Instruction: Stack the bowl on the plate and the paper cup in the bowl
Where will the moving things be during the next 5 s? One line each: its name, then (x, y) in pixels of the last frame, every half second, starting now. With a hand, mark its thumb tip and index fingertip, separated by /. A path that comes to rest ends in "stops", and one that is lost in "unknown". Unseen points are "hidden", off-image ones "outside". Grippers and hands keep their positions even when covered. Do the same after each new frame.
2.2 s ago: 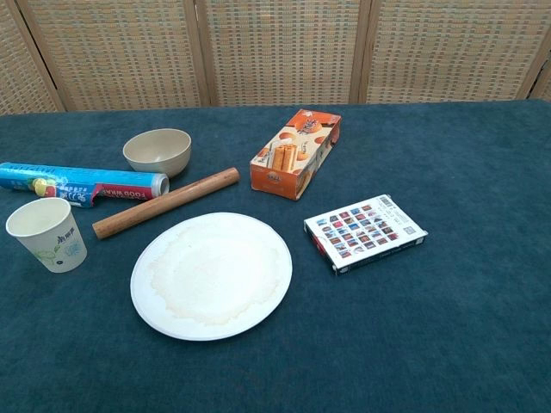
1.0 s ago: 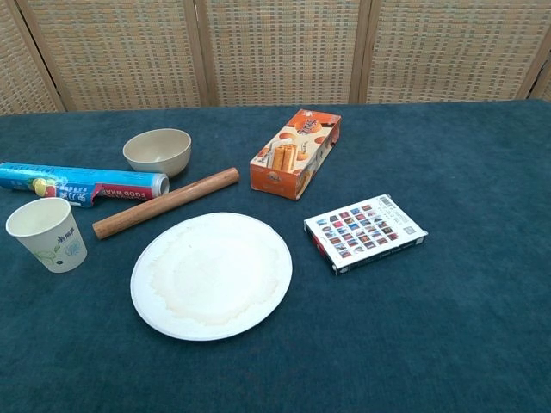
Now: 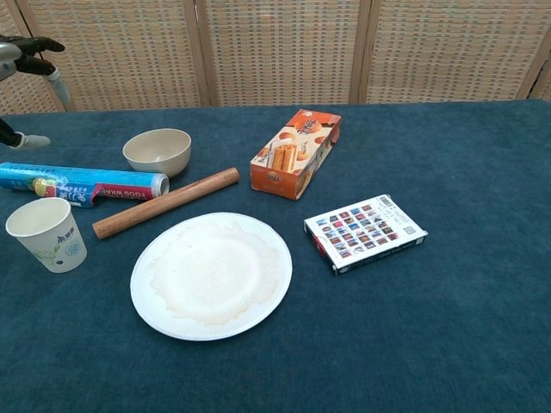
beige bowl: (158, 153) (158, 153) (158, 153) (158, 153) (164, 150) (167, 135) (167, 118) (153, 157) (174, 200) (196, 232) (201, 240)
silver and black robot hand: (47, 141)/(66, 101) (102, 153)/(116, 124) (138, 165)/(146, 144) (145, 170)/(150, 155) (148, 168)/(150, 157) (146, 155)/(148, 145) (143, 139)/(145, 130) (119, 182)/(120, 174) (137, 225)/(138, 216) (160, 258)/(161, 251) (167, 264)/(167, 256)

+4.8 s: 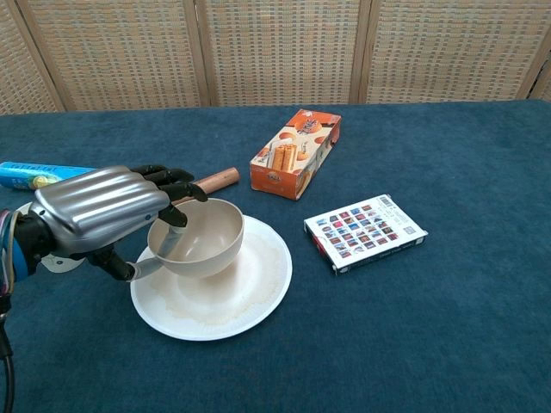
beige bowl: (196, 237) (209, 244) (211, 252) (208, 254) stops
white paper cup: (49, 234) (49, 234) (49, 234) (49, 234) (49, 234) (49, 234) (49, 234) (49, 234) (49, 234) (52, 227) (66, 209)
silver and black robot hand: (161, 262)/(162, 254) (175, 268)/(176, 260) (173, 274)/(175, 267) (167, 277)/(183, 260) (127, 251)/(159, 210) (47, 195)/(76, 150) (0, 233)/(17, 194) (0, 246)/(9, 210) (8, 251)/(23, 223) (31, 247)/(38, 228) (44, 226)/(44, 218)

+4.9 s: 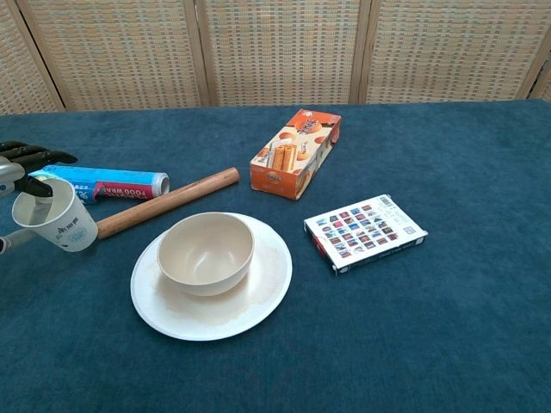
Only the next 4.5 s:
white paper cup: (57, 214) (102, 190) (147, 193) (181, 215) (192, 230) (202, 243) stops
silver and black robot hand: (35, 231)/(35, 224) (79, 206)/(80, 197) (124, 208)/(125, 199) (161, 230)/(162, 221) (172, 241)/(175, 233) (182, 246)/(186, 235) (175, 248)/(193, 225) (136, 194)/(170, 151) outside outside

